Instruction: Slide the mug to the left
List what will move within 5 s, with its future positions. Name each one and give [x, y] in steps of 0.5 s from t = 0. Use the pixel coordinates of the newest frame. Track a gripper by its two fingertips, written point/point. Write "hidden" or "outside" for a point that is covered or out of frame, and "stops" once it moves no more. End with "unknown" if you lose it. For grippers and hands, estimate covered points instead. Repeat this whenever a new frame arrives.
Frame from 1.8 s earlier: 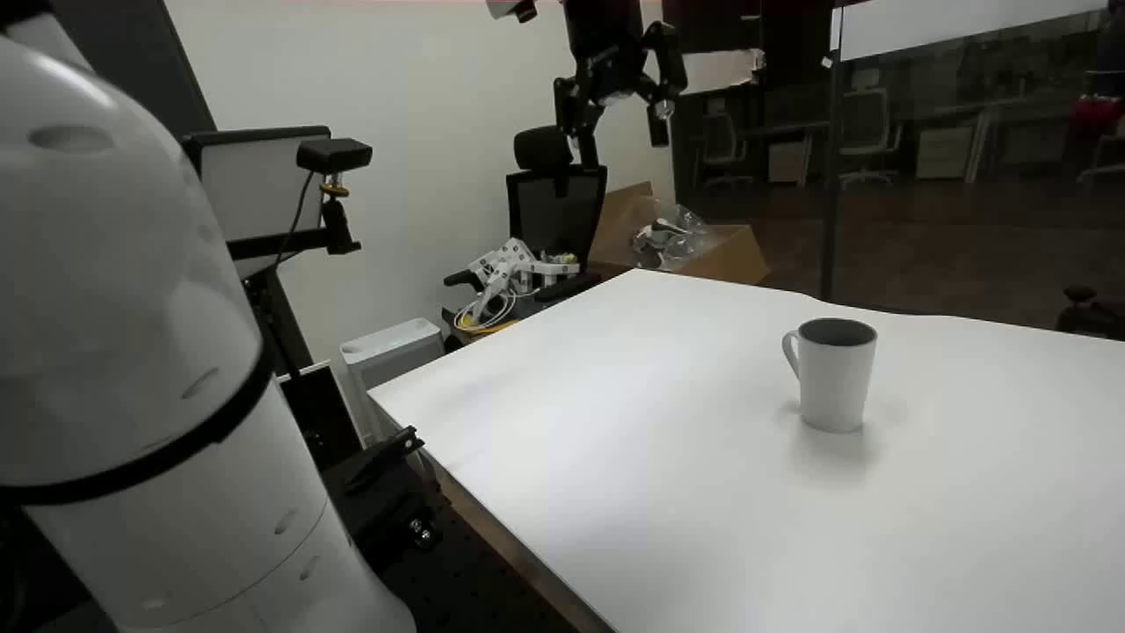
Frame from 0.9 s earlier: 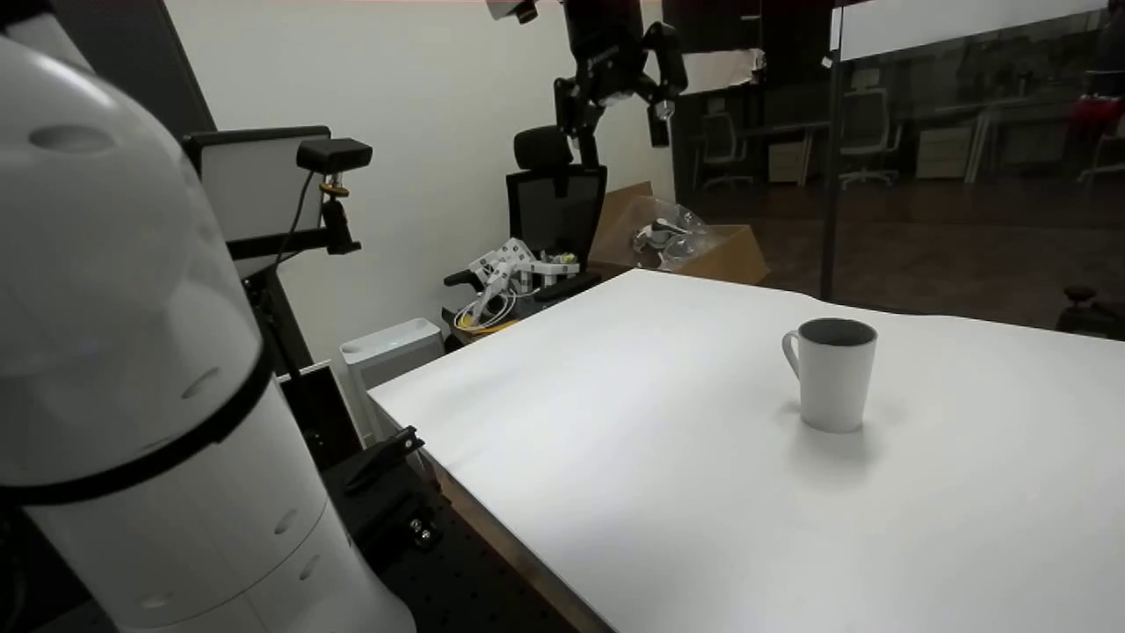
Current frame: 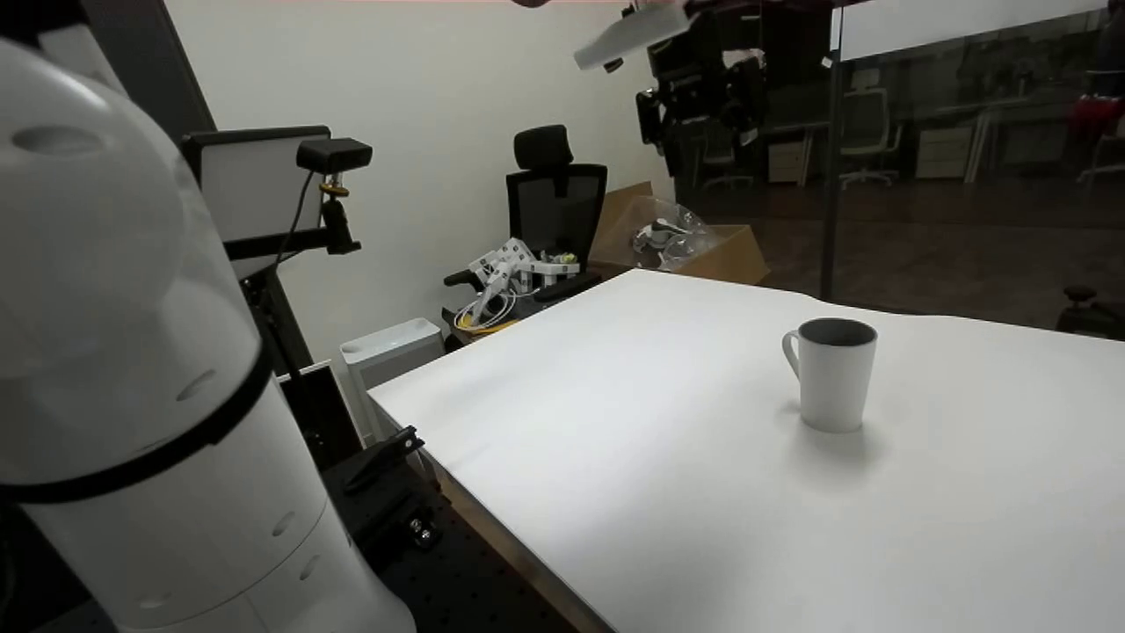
gripper: [746, 167]/[683, 175] [749, 175]/[684, 183] [810, 208]/[726, 224] [818, 223]/[733, 238] [859, 252]/[781, 270] [855, 263]/[781, 278] [845, 281]/[775, 289] [835, 308]/[767, 307] [839, 328]/[772, 323] [828, 333]/[794, 330] [808, 322]/[806, 322]

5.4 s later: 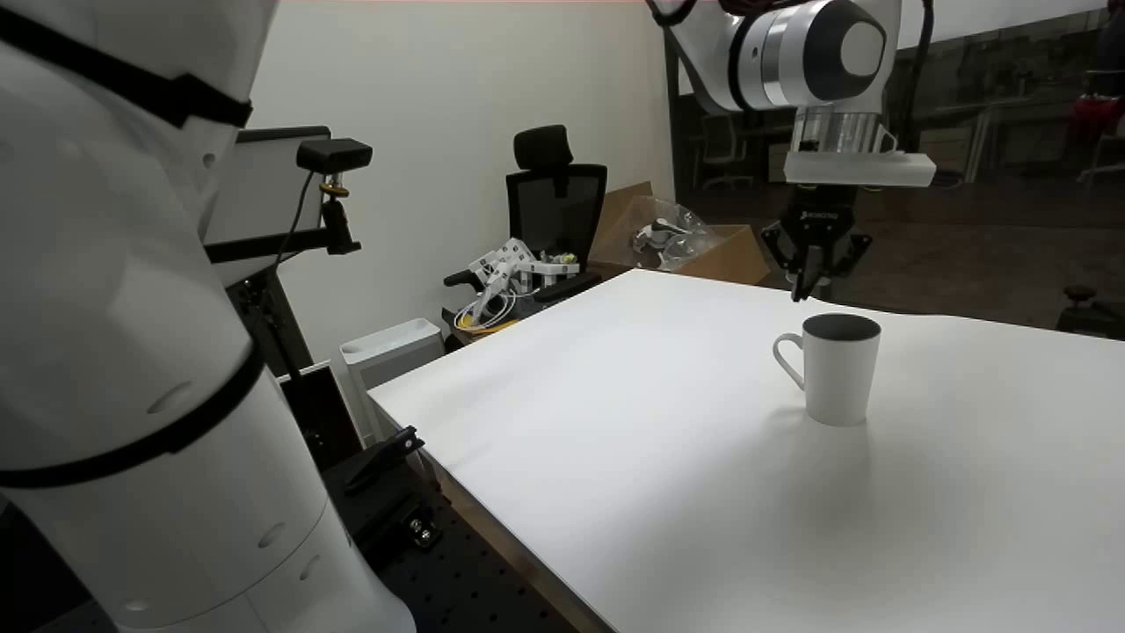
white mug: [837, 368] [837, 368] [837, 368] [837, 368] [837, 368] [826, 365] [796, 356] [765, 347] [744, 338] stops
gripper: [804, 300]/[798, 299] [806, 289]/[779, 287] [835, 302]/[774, 300] [851, 328]/[776, 326] [845, 337]/[793, 338] [822, 341]/[810, 341] [799, 333]/[792, 333] [746, 320]/[741, 321] [725, 311]/[720, 312] [737, 300]/[715, 305] [751, 261]/[700, 274]

